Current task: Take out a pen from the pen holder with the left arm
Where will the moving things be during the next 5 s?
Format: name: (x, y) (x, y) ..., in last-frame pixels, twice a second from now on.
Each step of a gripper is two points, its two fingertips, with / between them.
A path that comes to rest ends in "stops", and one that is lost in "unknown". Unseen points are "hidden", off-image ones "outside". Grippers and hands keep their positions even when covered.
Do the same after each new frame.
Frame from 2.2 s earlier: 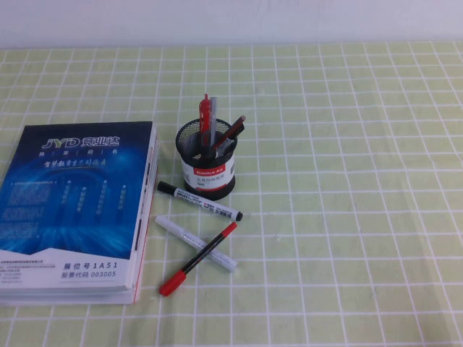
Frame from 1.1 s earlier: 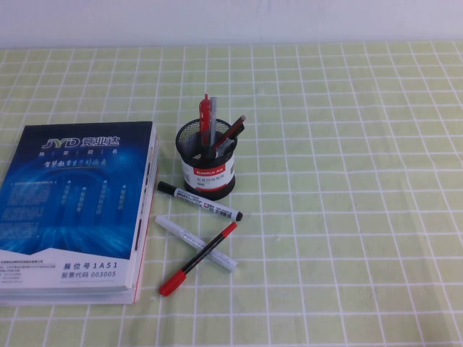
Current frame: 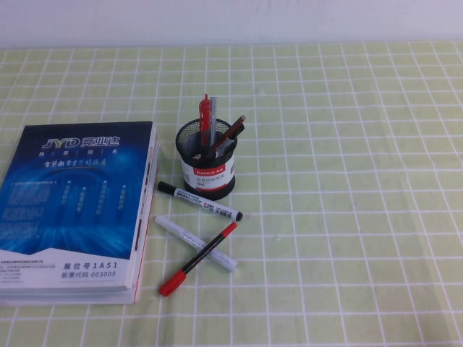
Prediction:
robot's left gripper: outside outside outside outside (79, 178)/(79, 178) (127, 169)/(127, 169) (179, 123)/(179, 123) (199, 142)/(199, 142) (188, 137)/(210, 147) (196, 132)/(216, 141) (205, 134)/(211, 136)

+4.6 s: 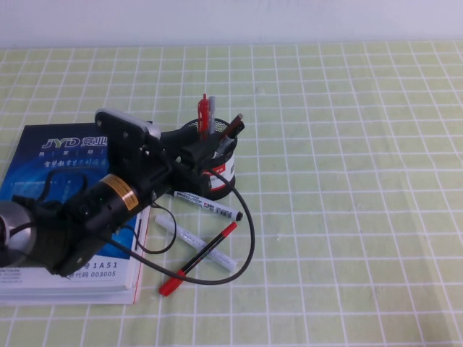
white marker with black cap: (216, 155) (216, 155) (218, 157) (218, 158) (206, 130) (196, 118) (199, 168) (204, 206) (204, 240) hidden hidden
black mesh pen holder: (207, 160) (215, 160) (220, 160) stops
black pen with red cap: (197, 260) (197, 260) (197, 260) (197, 260) (197, 260) (197, 260) (197, 260) (197, 260) (195, 259) (180, 256) (171, 254)
robot's left gripper: (197, 132)/(213, 139) (205, 134)/(210, 136) (209, 137)/(213, 139) (211, 136)/(215, 138) (196, 100)/(201, 103) (195, 81)/(200, 86) (203, 169)/(208, 173) (205, 184)/(210, 188) (197, 167)/(210, 174) (194, 155)/(209, 161) (211, 155)/(211, 155)

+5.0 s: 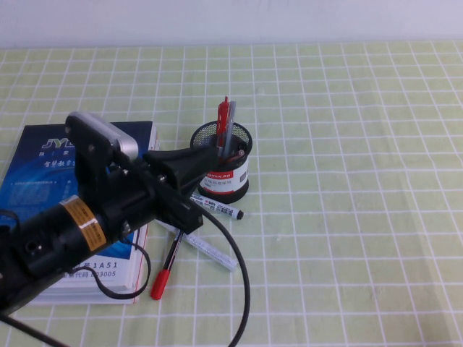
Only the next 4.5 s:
robot's left gripper: (211, 155)/(211, 155) (203, 136)/(203, 136) (184, 116)/(184, 116) (88, 135)/(88, 135) outside outside outside outside stops

